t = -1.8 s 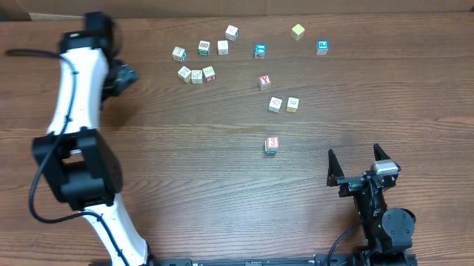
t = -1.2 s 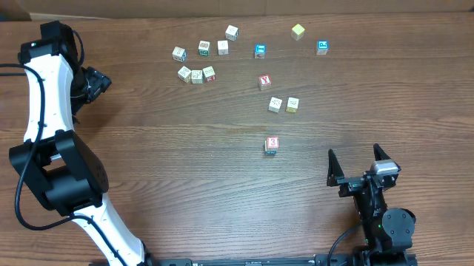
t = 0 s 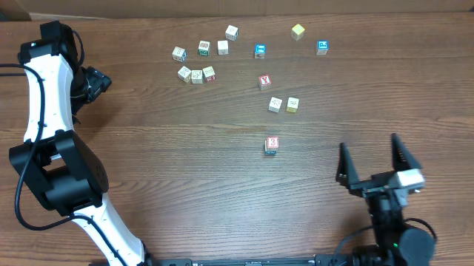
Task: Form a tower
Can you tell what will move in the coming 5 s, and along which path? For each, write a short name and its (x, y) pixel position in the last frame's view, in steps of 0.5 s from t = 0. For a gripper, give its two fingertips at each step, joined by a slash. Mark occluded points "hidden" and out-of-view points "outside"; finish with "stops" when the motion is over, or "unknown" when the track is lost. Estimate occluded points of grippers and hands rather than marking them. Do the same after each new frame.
robot's right gripper: (346, 143)/(392, 134) (389, 74)/(451, 63) (380, 17)/(437, 12) (342, 49)/(368, 52) (294, 91)/(323, 95) (256, 135)/(285, 135) (256, 145)/(283, 141) (261, 144)/(284, 138) (265, 145)/(278, 142) (264, 146)/(276, 143) (260, 147)/(281, 142)

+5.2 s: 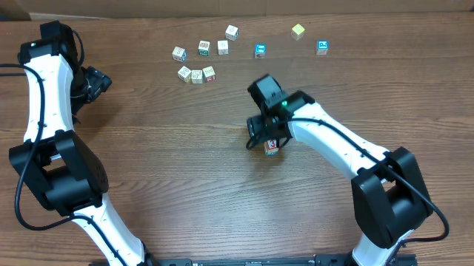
robot's right gripper: (255, 133)/(279, 127) (276, 138)/(276, 138) (277, 166)/(277, 166) (273, 161)/(273, 161) (271, 158)/(271, 158) (269, 156)/(269, 156) (269, 155)/(269, 155) (268, 155)/(269, 155) (268, 163)/(269, 163) (263, 85)/(271, 85) (293, 60)/(331, 64)

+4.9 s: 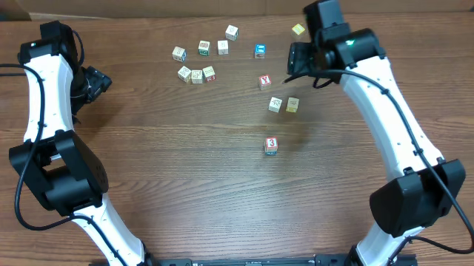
robot's right gripper: (293, 63)/(324, 66) (291, 56)/(327, 62) (285, 74)/(318, 79) (282, 89)/(314, 93) (282, 93)/(314, 97) (282, 97)/(313, 101) (283, 102)/(314, 106) (283, 102)/(314, 106) (283, 102)/(314, 106) (291, 103)/(309, 105) (291, 98)/(308, 99)

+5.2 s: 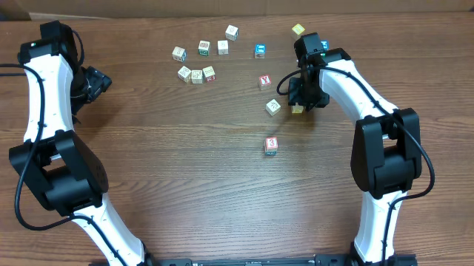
robot's right gripper: (293, 102)/(310, 103) (295, 106)/(306, 106) (295, 104)/(306, 105) (296, 105)/(305, 105) (298, 107)/(306, 107) (303, 94)/(308, 94) (302, 94)/(308, 94) (302, 94)/(308, 93) (302, 94)/(308, 93) (302, 95)/(308, 94) (315, 84)/(323, 84)

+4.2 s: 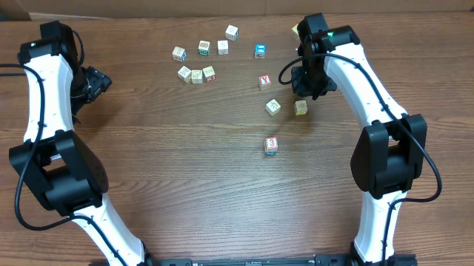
robot's right gripper: (302, 94)/(308, 94) (304, 94)/(310, 94) (314, 85)/(331, 85) (292, 97)/(312, 96) (289, 107)/(306, 105) (293, 106)/(306, 104) (296, 106)/(305, 105) (298, 106)/(304, 106) (305, 101)/(312, 100) (311, 103)/(318, 102) (303, 108)/(309, 108)

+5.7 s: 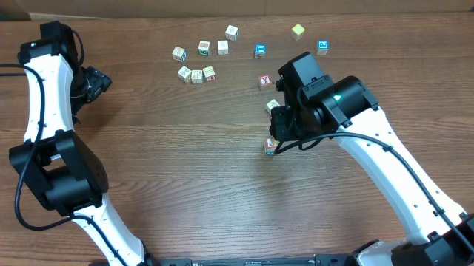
robot's right gripper: (276, 132)/(283, 131) (275, 135)/(281, 135) (271, 138)/(277, 138) stops

